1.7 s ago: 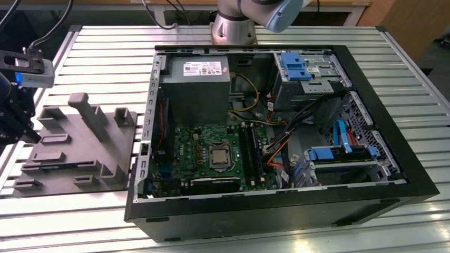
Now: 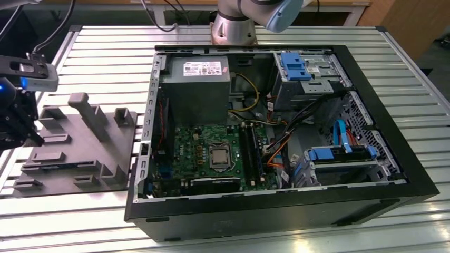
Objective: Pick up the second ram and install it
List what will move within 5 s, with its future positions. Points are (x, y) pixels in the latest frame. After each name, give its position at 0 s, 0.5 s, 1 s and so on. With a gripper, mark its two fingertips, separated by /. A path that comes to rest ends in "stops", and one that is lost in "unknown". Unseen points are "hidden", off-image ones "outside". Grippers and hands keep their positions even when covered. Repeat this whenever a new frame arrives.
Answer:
gripper: (36, 143)/(35, 144) (37, 144)/(36, 144) (37, 145)/(37, 145) (38, 146)/(38, 146) (39, 147)/(39, 147) (40, 148)/(40, 148) (41, 148)/(41, 149) (42, 149)/(42, 150) (42, 151)/(42, 151) stops

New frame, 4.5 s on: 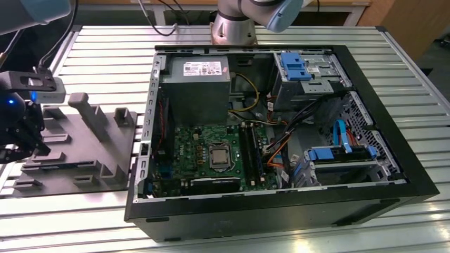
gripper: (42, 153)/(42, 153) (43, 154)/(43, 154) (45, 155)/(44, 155) (46, 156)/(46, 156) (47, 157)/(47, 158) (48, 159)/(47, 159) (48, 160)/(48, 160) stops

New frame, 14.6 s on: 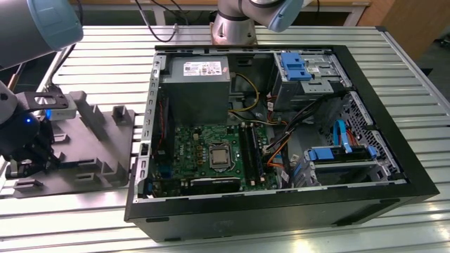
RAM stick: (60, 166) (59, 166) (59, 166) (59, 165) (58, 165) (57, 164) (56, 163) (54, 162) (53, 160) (52, 158) (50, 157)
gripper: (53, 165)/(53, 166) (53, 165)/(53, 166) (53, 165)/(53, 166) (53, 165)/(53, 165) (52, 164)/(52, 164) (51, 163)/(50, 163) (49, 162)/(49, 162) (48, 160)/(48, 161) (47, 159)/(46, 159) (45, 157)/(44, 157) (43, 155)/(43, 156)

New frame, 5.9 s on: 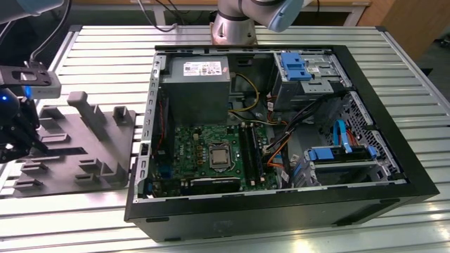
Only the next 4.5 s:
RAM stick: (48, 153) (46, 151) (45, 149) (43, 147) (41, 144) (40, 142) (39, 140) (38, 138) (36, 136) (36, 135)
gripper: (39, 152)/(39, 152) (37, 150)/(37, 151) (35, 148)/(35, 148) (33, 145)/(32, 146) (30, 143)/(30, 144) (28, 141)/(28, 142) (27, 139)/(26, 140) (25, 137)/(24, 137) (23, 135)/(22, 136) (21, 133)/(20, 134)

